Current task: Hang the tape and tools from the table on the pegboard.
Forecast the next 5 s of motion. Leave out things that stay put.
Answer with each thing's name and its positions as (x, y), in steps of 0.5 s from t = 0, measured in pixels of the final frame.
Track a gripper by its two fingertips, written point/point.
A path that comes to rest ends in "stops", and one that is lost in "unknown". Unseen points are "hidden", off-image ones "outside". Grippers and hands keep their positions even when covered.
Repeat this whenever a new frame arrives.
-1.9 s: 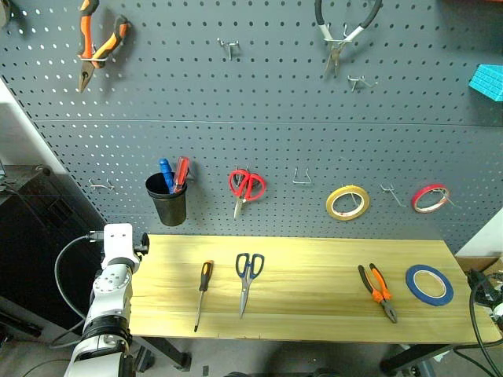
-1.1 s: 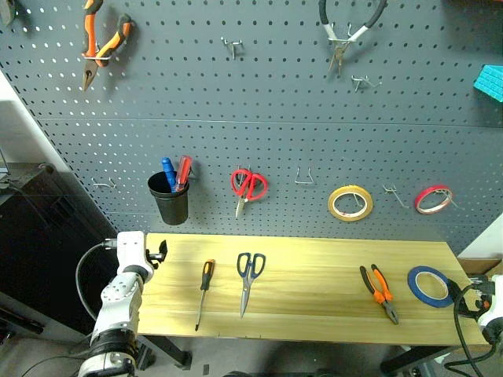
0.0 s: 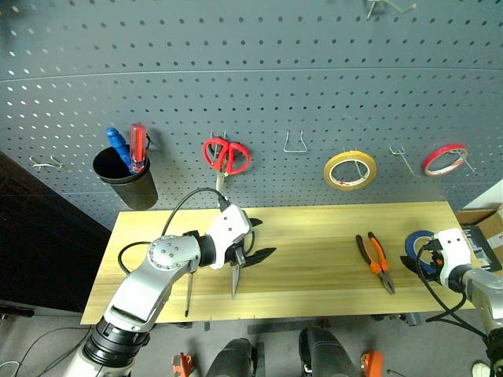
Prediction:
blue tape roll: (425, 251) (438, 250) (452, 248) (449, 236) (445, 183) (419, 162) (401, 164) (398, 164) (395, 164) stops
orange and black pliers: (376, 262) (377, 261) (378, 259) (377, 256) (377, 256) (376, 256) (378, 257) (377, 256) (376, 256) (373, 255) (360, 252)
left gripper: (263, 221)/(277, 248) (269, 214)/(283, 243) (275, 207)/(290, 237) (273, 201)/(290, 230) (273, 207)/(291, 234) (274, 201)/(293, 227) (273, 204)/(291, 230) (272, 216)/(287, 242) (271, 227)/(284, 255) (270, 234)/(281, 263) (244, 231)/(261, 256)
right gripper: (400, 256)/(430, 243) (412, 255)/(435, 245) (423, 254)/(440, 247) (414, 244)/(424, 241) (405, 191)/(419, 189) (384, 175)/(404, 173) (368, 202)/(403, 196) (366, 223)/(398, 216) (365, 244)/(392, 236) (367, 258)/(384, 252) (356, 262)/(369, 258)

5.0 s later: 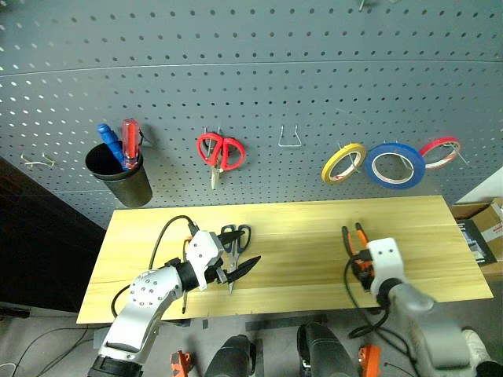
orange and black pliers: (360, 252) (329, 166) (297, 118) (276, 104) (287, 125) (292, 131) (297, 132) stops
blue-handled scissors: (234, 255) (234, 256) (233, 256) (232, 256) (232, 256) (232, 256) (237, 254) (242, 250) stops
left gripper: (244, 231)/(261, 256) (222, 221)/(240, 239) (222, 209)/(243, 226) (223, 201)/(246, 217) (221, 203)/(244, 218) (213, 232)/(239, 247) (205, 247)/(232, 259) (200, 246)/(228, 252) (204, 245)/(231, 248) (227, 258)/(251, 262) (235, 258)/(243, 259)
right gripper: (356, 262)/(369, 258) (317, 174)/(346, 167) (285, 129)/(314, 119) (265, 114)/(292, 104) (270, 134)/(302, 121) (269, 190)/(299, 171) (272, 231)/(298, 208) (276, 252)/(300, 227) (281, 269)/(302, 242) (288, 279)/(307, 249) (289, 265)/(310, 236)

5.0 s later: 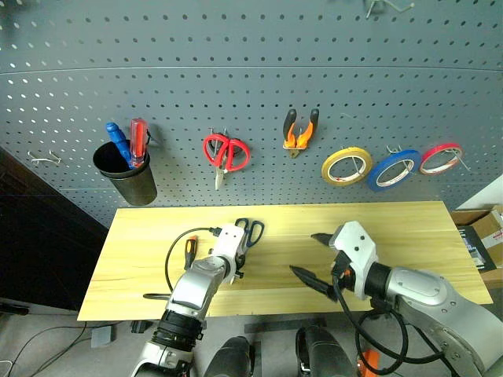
blue tape roll: (394, 170) (393, 169) (398, 172) (404, 175) (402, 175) (399, 174) (396, 174) (395, 174) (394, 174) (390, 174) (396, 184)
orange and black pliers: (299, 133) (298, 133) (304, 134) (310, 134) (308, 135) (306, 136) (303, 136) (301, 137) (300, 137) (297, 139) (306, 146)
blue-handled scissors: (243, 247) (220, 239) (204, 213) (204, 186) (214, 184) (225, 183) (225, 179) (224, 175) (230, 173) (230, 173) (240, 177)
orange and black screwdriver: (189, 271) (188, 273) (190, 271) (193, 268) (192, 269) (192, 269) (191, 271) (190, 272) (188, 272) (180, 274) (162, 226)
left gripper: (235, 258)/(243, 259) (211, 248)/(217, 250) (192, 222)/(200, 226) (191, 195)/(200, 201) (201, 193)/(210, 199) (211, 192)/(219, 198) (200, 218)/(217, 224) (184, 253)/(212, 258) (173, 264)/(199, 265) (174, 267)/(185, 269) (159, 221)/(168, 222)
right gripper: (289, 265)/(310, 236) (288, 267)/(308, 233) (289, 270)/(306, 232) (290, 268)/(304, 228) (285, 255)/(302, 214) (280, 241)/(299, 200) (282, 251)/(302, 215) (284, 264)/(305, 234) (281, 267)/(301, 239) (277, 265)/(296, 232) (272, 251)/(289, 214)

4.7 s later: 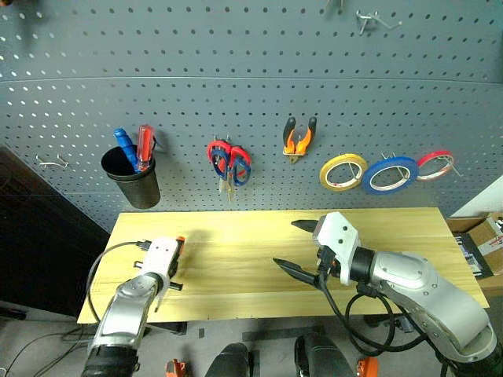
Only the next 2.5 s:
blue tape roll: (390, 175) (401, 190) (412, 204) (410, 208) (395, 202) (390, 201)
orange and black pliers: (298, 140) (312, 151) (326, 161) (326, 165) (312, 163) (308, 164)
blue-handled scissors: (230, 174) (246, 179) (262, 185) (261, 187) (247, 188) (245, 189)
orange and black screwdriver: (171, 270) (157, 197) (143, 123) (171, 116) (181, 153) (180, 174)
left gripper: (167, 263)/(175, 265) (153, 193)/(163, 194) (138, 122)/(151, 123) (164, 113)/(177, 112) (172, 128)/(198, 129) (165, 174)/(202, 175)
right gripper: (273, 258)/(291, 223) (271, 246)/(288, 208) (269, 234)/(285, 193) (268, 230)/(283, 188) (271, 235)/(285, 192) (284, 239)/(300, 201)

